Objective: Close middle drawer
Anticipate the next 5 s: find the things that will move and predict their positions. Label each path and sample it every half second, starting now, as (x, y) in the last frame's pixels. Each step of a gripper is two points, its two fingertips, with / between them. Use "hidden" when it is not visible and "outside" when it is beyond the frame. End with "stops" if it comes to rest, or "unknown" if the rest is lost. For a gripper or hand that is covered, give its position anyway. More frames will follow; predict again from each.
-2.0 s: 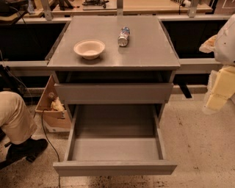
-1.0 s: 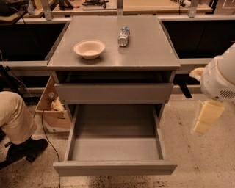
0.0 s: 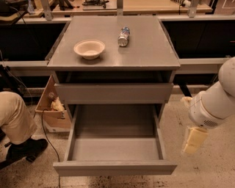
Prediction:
robot gripper: (185, 153)/(181, 100) (181, 161)/(179, 109) (177, 167)/(178, 117) (171, 176)/(172, 129) (163, 181)/(164, 138) (154, 186)/(155, 144) (144, 187)/(146, 147) (142, 185)/(145, 146) (139, 180)/(143, 142) (136, 175)/(141, 142) (132, 168)/(136, 147)

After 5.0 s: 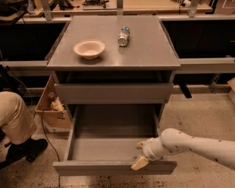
gray drawer: (115, 140) (115, 132) (115, 127) (115, 125) (115, 125) (115, 123) (115, 119) stops
robot gripper: (132, 168)/(136, 147) (130, 156)/(134, 139) (128, 150)/(133, 132) (126, 148)/(132, 128) (125, 146)/(130, 130) (125, 142)/(128, 134) (126, 137)/(128, 131) (127, 134)/(128, 131) (127, 137)/(130, 126) (129, 148)/(137, 118) (131, 156)/(140, 118)

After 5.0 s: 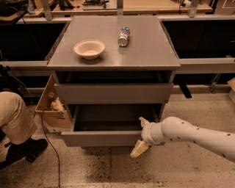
robot gripper: (131, 156)/(140, 118) (133, 159)/(139, 132) (136, 156)/(138, 143) (137, 154)/(138, 151) (136, 154)/(137, 151) (134, 149)/(135, 146) (134, 147)/(134, 145) (132, 146)/(132, 144) (130, 145)/(131, 143) (130, 143)/(130, 140) (128, 139)/(129, 137)

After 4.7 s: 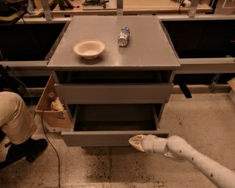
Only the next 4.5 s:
gray drawer: (115, 118) (115, 115) (115, 113) (115, 110) (115, 108) (115, 106) stops
robot gripper: (129, 142)/(130, 140) (128, 138)/(128, 136) (127, 134)/(127, 132) (125, 130)/(126, 128) (123, 127)/(124, 125) (121, 124)/(122, 122) (120, 122)/(121, 120) (121, 123)/(122, 121) (127, 128)/(128, 126) (133, 132)/(134, 130)

